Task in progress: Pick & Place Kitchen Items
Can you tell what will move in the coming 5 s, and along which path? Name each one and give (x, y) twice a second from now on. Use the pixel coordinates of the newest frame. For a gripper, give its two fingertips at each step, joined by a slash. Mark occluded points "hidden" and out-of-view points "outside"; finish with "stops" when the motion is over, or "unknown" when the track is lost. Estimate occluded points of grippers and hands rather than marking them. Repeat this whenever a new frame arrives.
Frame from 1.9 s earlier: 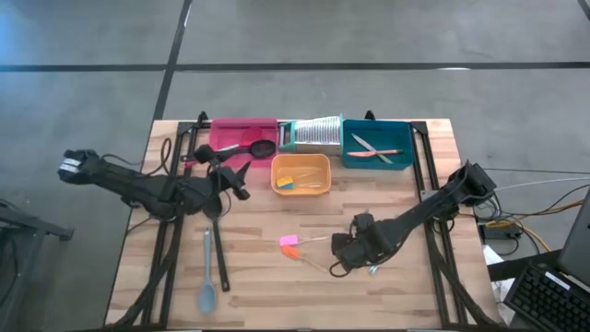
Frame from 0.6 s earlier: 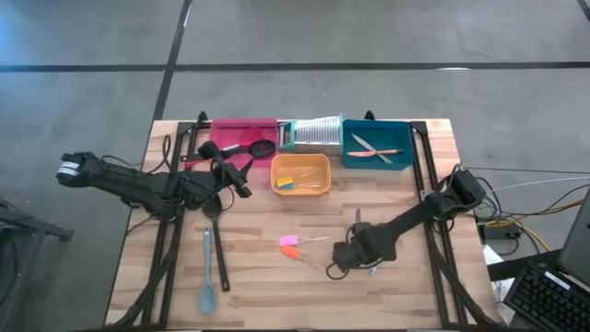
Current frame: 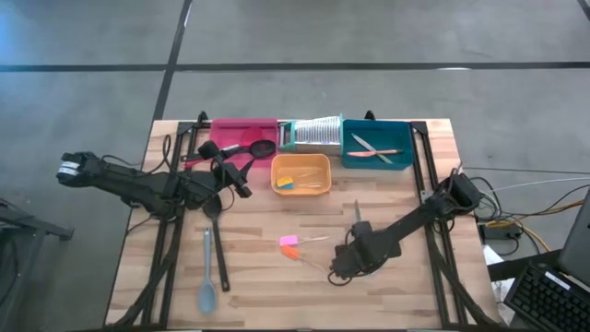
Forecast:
yellow-handled knife: (361, 230) (360, 212) (361, 188) (367, 158) (381, 146) (382, 138) (379, 140) (377, 144) stops
robot's right gripper: (365, 252)/(368, 252) (374, 238)/(377, 237) (367, 209)/(370, 208) (381, 176)/(383, 174) (399, 159)/(400, 157) (403, 150)/(405, 148) (397, 150)/(398, 147) (390, 156)/(391, 154) (384, 158)/(385, 155) (386, 160)/(391, 151) (381, 146)/(386, 140)

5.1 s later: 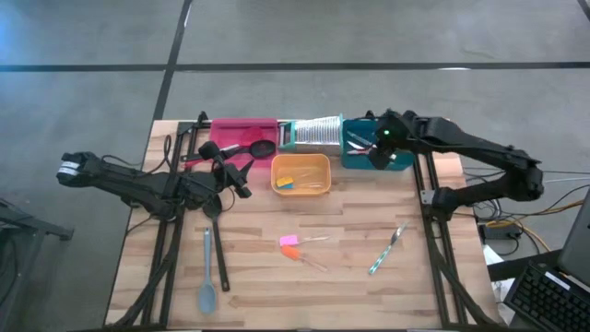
robot's left gripper: (245, 147)/(254, 159) (245, 147)/(254, 159) (245, 147)/(254, 159) (249, 149)/(258, 161) (252, 166)/(257, 181) (242, 224)/(234, 236) (224, 251)/(218, 257) (207, 266)/(202, 271) (206, 262)/(200, 265) (208, 266)/(203, 269) (210, 269)/(205, 271)
robot's right gripper: (379, 143)/(384, 137) (365, 151)/(366, 150) (363, 171)/(363, 171) (367, 174)/(367, 174) (370, 174)/(370, 174) (369, 175)/(369, 175) (380, 169)/(380, 169) (386, 164)/(386, 164) (388, 155)/(388, 155) stops

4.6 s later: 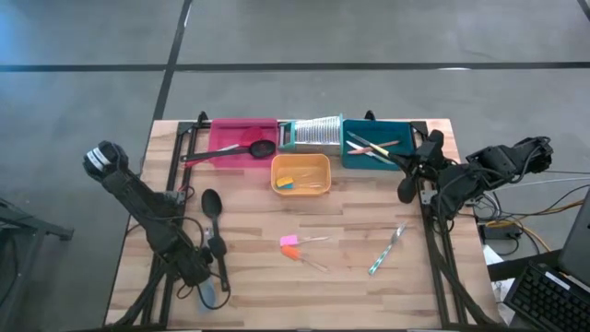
blue-gray spoon: (207, 272) (208, 273) (209, 274) (209, 281) (237, 251) (248, 188) (242, 137) (236, 124) (233, 132) (230, 140) (230, 145)
robot's left gripper: (210, 268)/(205, 271) (211, 269)/(206, 272) (210, 271)/(207, 271) (212, 282)/(209, 283) (240, 256)/(238, 258) (249, 186)/(250, 188) (244, 117)/(245, 120) (228, 121)/(229, 124) (230, 134)/(231, 137) (230, 139)/(231, 142) (234, 145)/(235, 147)
robot's right gripper: (389, 154)/(389, 154) (389, 154)/(389, 154) (389, 154)/(389, 154) (389, 155)/(389, 155) (387, 159)/(387, 159) (383, 165)/(383, 165) stops

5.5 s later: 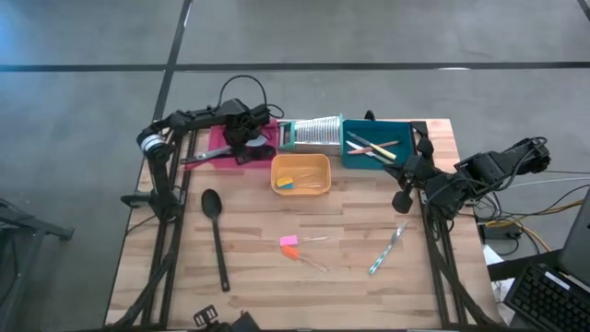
robot's left gripper: (232, 144)/(235, 151) (226, 141)/(230, 149) (225, 133)/(231, 141) (233, 142)/(237, 152) (269, 186)/(271, 198) (285, 240)/(282, 251) (284, 248)/(278, 257) (295, 247)/(288, 254) (295, 243)/(288, 250) (293, 251)/(286, 258) (290, 260)/(284, 265)

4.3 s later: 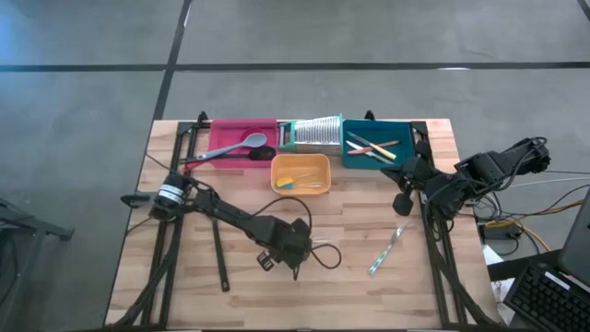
orange silicone brush: (303, 257) (303, 255) (303, 253) (302, 248) (302, 216) (299, 169) (297, 170) (296, 172) (294, 176) (293, 179) (297, 180)
robot's left gripper: (294, 248)/(287, 254) (293, 259)/(285, 266) (287, 261)/(286, 262) (280, 249)/(279, 250) (288, 215)/(287, 216) (294, 167)/(293, 168) (291, 165)/(292, 166) (287, 170)/(287, 171) (284, 175)/(284, 176) (281, 179)/(281, 180) (283, 173)/(285, 182)

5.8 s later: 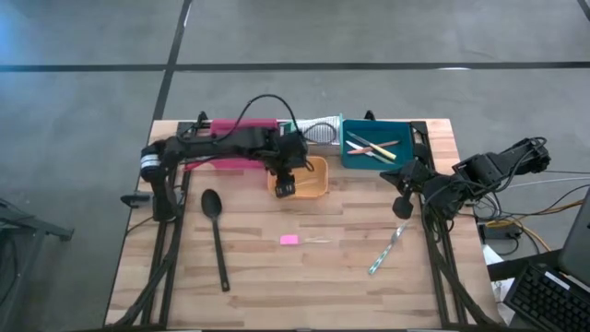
robot's left gripper: (291, 171)/(293, 182) (292, 191)/(291, 204) (277, 217)/(278, 230) (261, 217)/(262, 228) (255, 212)/(256, 223) (255, 212)/(256, 223) (256, 213)/(257, 223) (255, 207)/(256, 217) (258, 185)/(261, 195) (260, 183)/(262, 193) (261, 188)/(263, 198)
robot's right gripper: (381, 175)/(381, 175) (378, 175)/(378, 175) (363, 175)/(363, 175) (339, 186)/(339, 184) (353, 215)/(353, 203) (362, 244)/(360, 232) (361, 250)/(364, 244) (357, 242)/(358, 241) (365, 269)/(367, 269) (377, 266)/(383, 265) (382, 266)/(385, 266)

